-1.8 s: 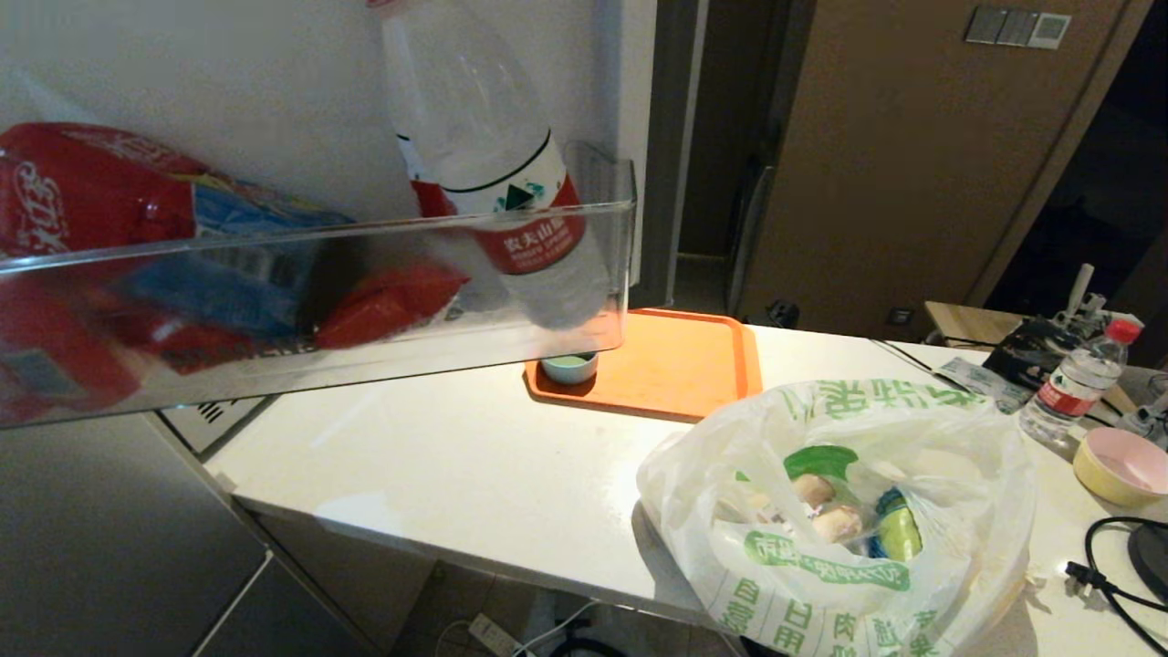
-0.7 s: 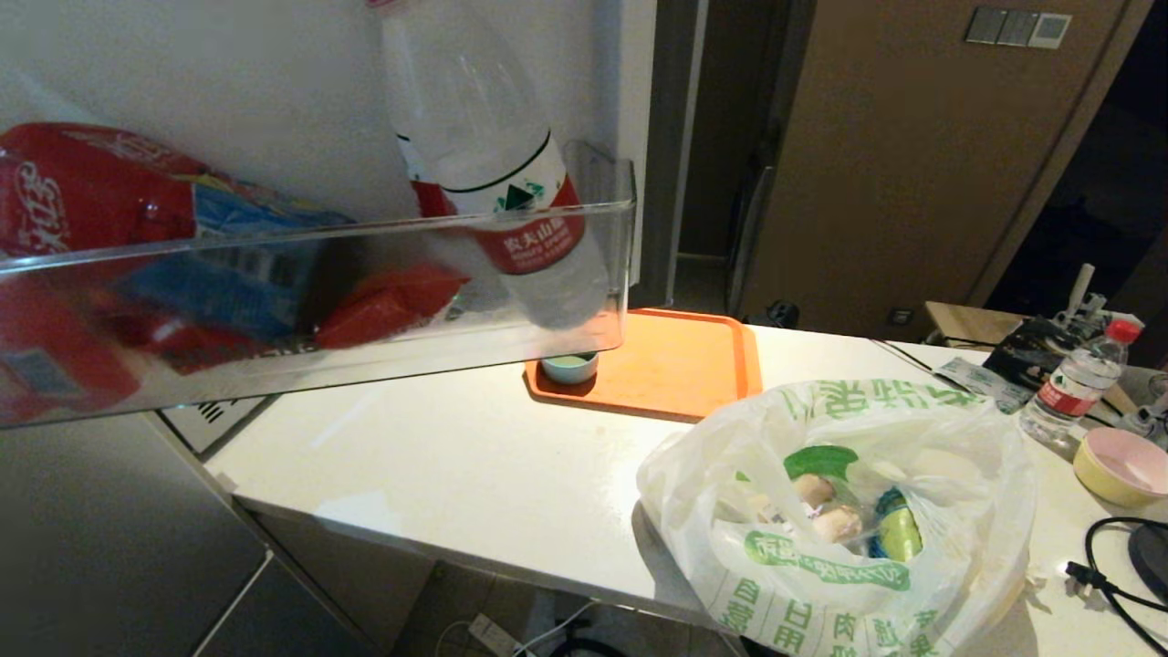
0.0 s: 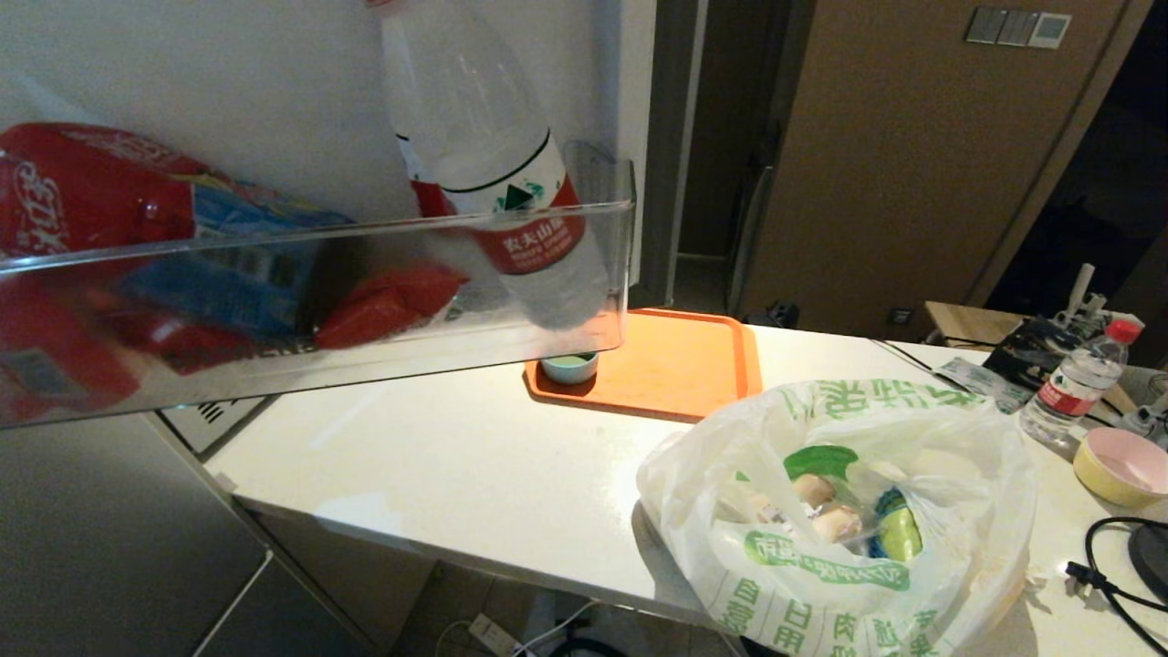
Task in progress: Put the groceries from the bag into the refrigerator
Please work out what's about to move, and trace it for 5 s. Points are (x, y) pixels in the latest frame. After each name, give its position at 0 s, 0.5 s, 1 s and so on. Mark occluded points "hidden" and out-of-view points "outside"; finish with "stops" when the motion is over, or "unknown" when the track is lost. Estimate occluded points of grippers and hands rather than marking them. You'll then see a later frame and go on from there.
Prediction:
large clear water bottle with red label: (496, 164) (513, 146) (532, 150) (551, 159) (569, 168) stops

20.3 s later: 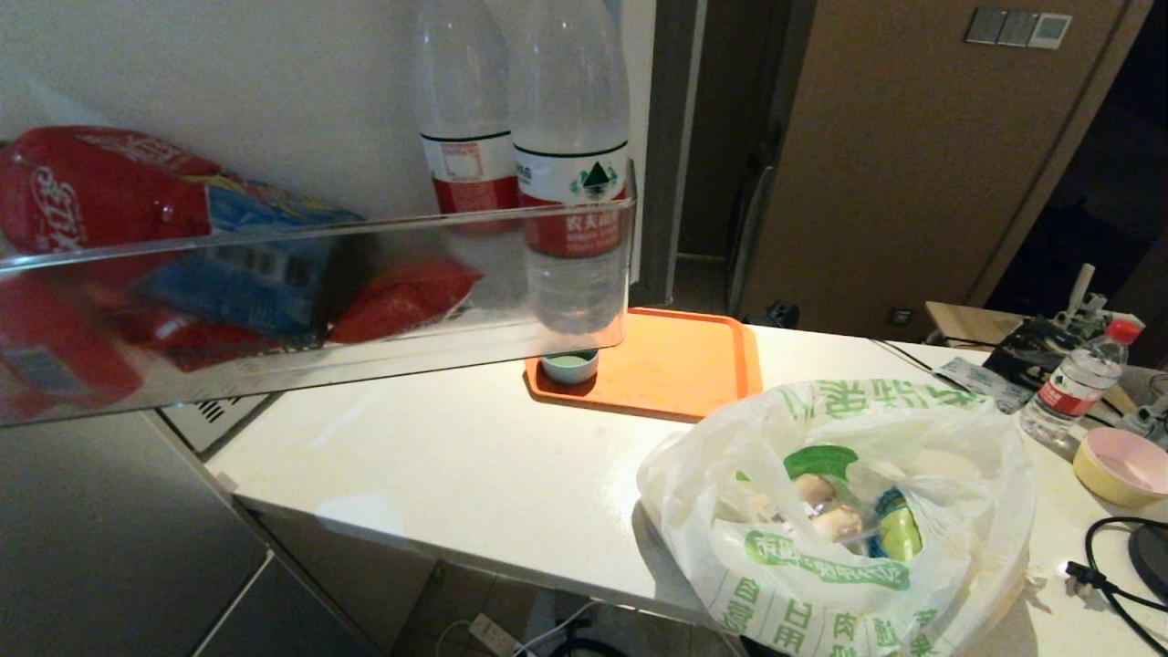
robot's right gripper: outside outside outside outside outside outside outside outside outside outside (1160, 618)

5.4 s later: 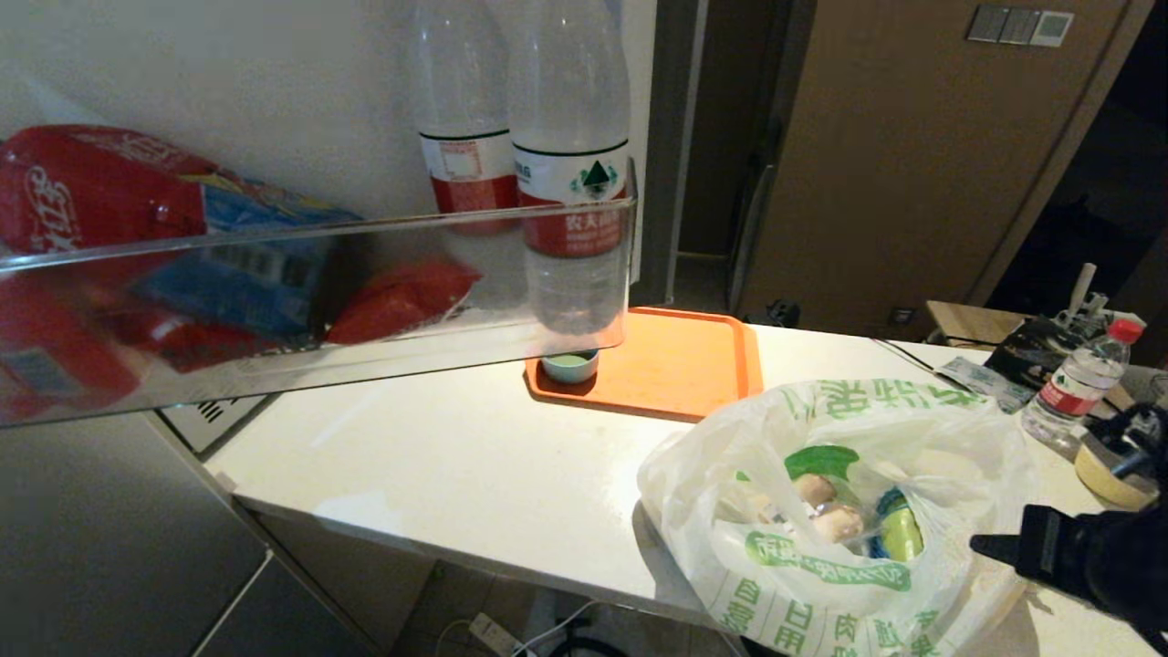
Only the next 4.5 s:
white plastic grocery bag with green print: (843, 516) (843, 516) (843, 516) (843, 516) (843, 516) (847, 520) (858, 523) (869, 524) stops
robot's right gripper: (1016, 548) (878, 449) (843, 472) (851, 462) (863, 476) (886, 493) (890, 503) (905, 503) (882, 491) (874, 492)

